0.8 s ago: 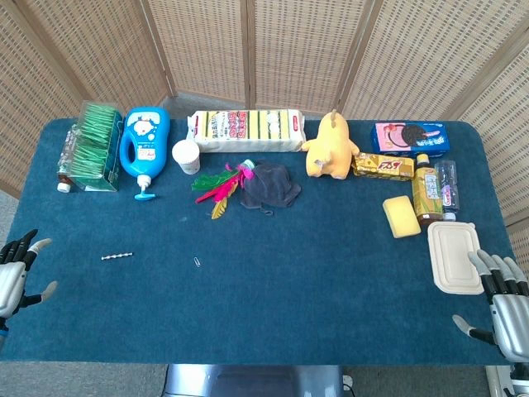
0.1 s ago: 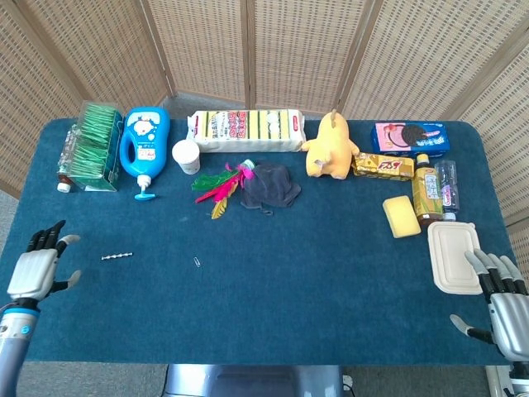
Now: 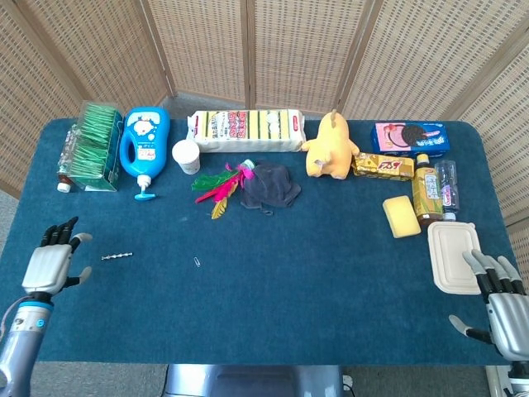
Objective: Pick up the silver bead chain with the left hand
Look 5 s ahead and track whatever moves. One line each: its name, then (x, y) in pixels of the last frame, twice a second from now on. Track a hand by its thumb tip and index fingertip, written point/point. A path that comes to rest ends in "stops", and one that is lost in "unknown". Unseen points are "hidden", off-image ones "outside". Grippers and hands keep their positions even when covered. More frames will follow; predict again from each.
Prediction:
silver bead chain: (117, 256) (117, 256) (117, 256) (117, 256) (117, 256) (117, 256) (117, 256) hidden hidden hidden (145, 256)
left robot hand: (90, 268)/(91, 237) (108, 263)/(109, 240) (124, 261)/(125, 245) (128, 260)/(129, 249) (130, 258)/(130, 249) (131, 258)/(131, 250) (131, 257)/(132, 251) (131, 256)/(132, 251) (130, 254)/(131, 251) (133, 252)/(135, 249) (141, 252)/(143, 248)

